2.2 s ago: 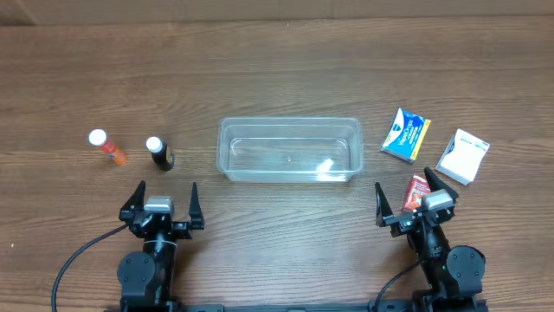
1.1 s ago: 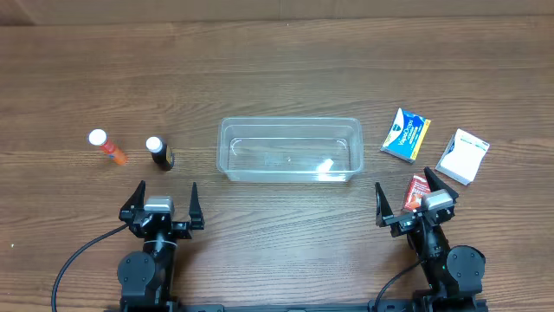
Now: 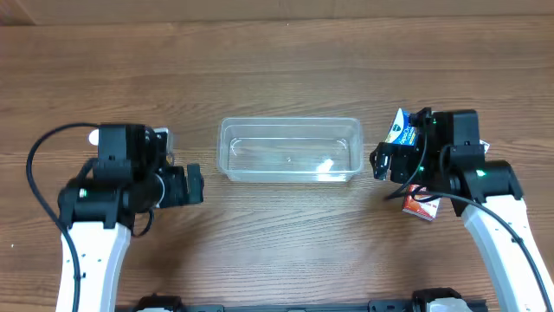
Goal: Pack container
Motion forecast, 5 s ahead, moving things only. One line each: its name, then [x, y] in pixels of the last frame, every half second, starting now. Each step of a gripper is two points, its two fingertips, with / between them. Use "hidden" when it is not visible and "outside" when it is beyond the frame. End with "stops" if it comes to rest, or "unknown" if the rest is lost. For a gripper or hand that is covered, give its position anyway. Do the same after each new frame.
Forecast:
dark bottle with white cap: [160, 153] [160, 153] [160, 153] [168, 133] [199, 137] [235, 148] [233, 147] [233, 147] [233, 147] [233, 147] hidden
robot's left gripper: [156, 188]/[202, 182] [130, 151]/[174, 140] [151, 153]/[167, 149] [155, 148]/[164, 147] [225, 120]/[234, 120] [229, 140]/[241, 140] [194, 104]/[243, 102] [78, 156]/[118, 130] [105, 153]/[113, 148] [158, 122]/[168, 118] [221, 162]/[231, 161]
robot's right gripper: [372, 159]/[414, 162] [399, 158]/[439, 173] stops

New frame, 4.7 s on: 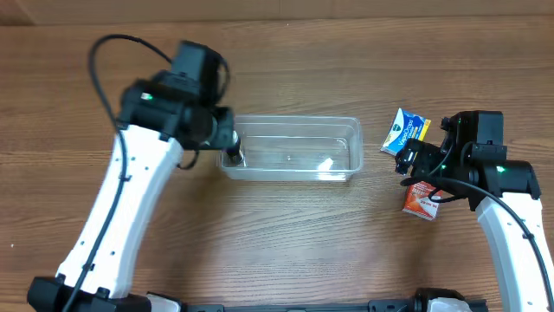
blue and yellow VapoDrops box: [406, 135] [406, 135] [406, 135] [406, 135] [406, 135] [406, 136] [410, 133] [350, 127] [332, 151] [331, 156] [331, 156]
robot's left gripper: [210, 136]/[221, 136] [223, 165]/[232, 165] [219, 166]/[242, 165] [180, 102]/[229, 96] [132, 107]/[183, 92] stops
robot's right gripper: [399, 158]/[439, 173] [399, 158]/[439, 173] [399, 158]/[439, 173] [399, 144]/[431, 156] [401, 112]/[438, 129] [391, 132]/[424, 146] [397, 136]/[422, 146] [330, 118]/[362, 116] [319, 153]/[350, 149] [321, 140]/[357, 137] [462, 114]/[498, 142]

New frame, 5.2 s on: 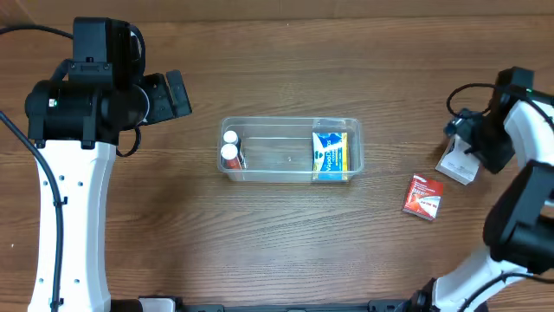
white box: [463, 157] [463, 160] [412, 144] [349, 123] [316, 127] [303, 146] [297, 154] stops
robot's right gripper: [452, 138]/[484, 164] [449, 152]/[477, 175] [446, 153]/[467, 171] [375, 101]/[405, 108] [282, 138]/[310, 136] [282, 153]/[310, 152] [280, 153]/[312, 152] [282, 155]/[314, 154] [401, 100]/[446, 120] [410, 168]/[448, 187] [404, 182]/[440, 200]

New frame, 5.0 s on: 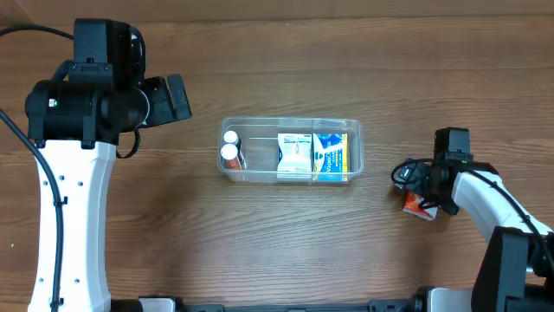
dark bottle with white cap: [234, 148] [234, 148] [234, 148] [234, 148] [234, 148] [234, 148] [238, 149] [240, 149] [240, 149] [237, 149] [219, 151]
orange tube with white cap: [231, 159] [231, 159] [231, 159] [231, 159] [231, 159] [232, 160] [237, 160] [238, 161] [238, 161] [235, 161] [216, 163]
blue and yellow VapoDrops box: [331, 156] [331, 156] [331, 156] [331, 156] [331, 156] [331, 156] [334, 156] [336, 156] [336, 156] [333, 156] [316, 157]
white box: [294, 156] [294, 156] [294, 156] [294, 156] [294, 156] [295, 156] [298, 156] [298, 156] [298, 156] [295, 156] [278, 157]
red box: [423, 197] [423, 197] [421, 195] [411, 168] [376, 146] [331, 150] [331, 153] [331, 153] [331, 153] [328, 153] [311, 153]
clear plastic container: [290, 150] [290, 150] [290, 150] [290, 150] [290, 150] [291, 150] [295, 150] [297, 150] [297, 150] [294, 150] [276, 152]
robot's right gripper: [404, 182]/[440, 199] [403, 188]/[440, 205] [409, 191]/[434, 202] [398, 180]/[418, 191] [346, 118]/[370, 120] [318, 156]/[341, 154] [310, 155]/[346, 153] [328, 111]/[360, 109] [378, 127]/[386, 128] [369, 143]/[373, 143] [349, 145]/[352, 145]

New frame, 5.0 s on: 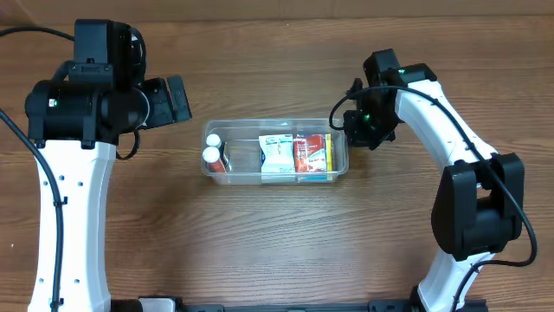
robot's left gripper: [131, 115]/[183, 101] [131, 115]/[183, 101] [131, 100]/[184, 92] [128, 112]/[181, 106] [130, 171]/[184, 169] [131, 213]/[184, 212] [134, 228]/[186, 227] stops
robot's right gripper: [348, 145]/[351, 145] [345, 141]/[349, 141] [346, 106]/[383, 109] [373, 91]/[419, 97] [390, 155]/[435, 160] [387, 187]/[430, 192] [389, 195]/[432, 201] [385, 193]/[428, 191] [380, 183]/[425, 173] stops

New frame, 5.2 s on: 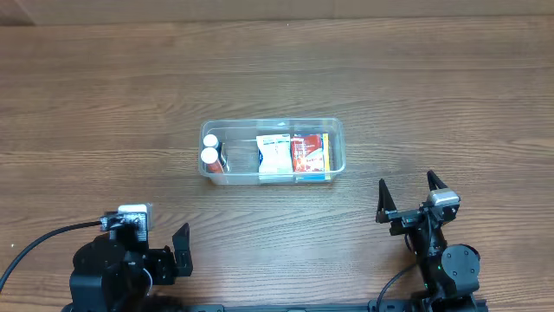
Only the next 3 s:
robot's left gripper: [134, 228]/[187, 227] [134, 228]/[187, 227] [132, 206]/[182, 202] [139, 182]/[187, 179] [142, 185]/[188, 182] [150, 182]/[198, 186] [150, 182]/[198, 186]

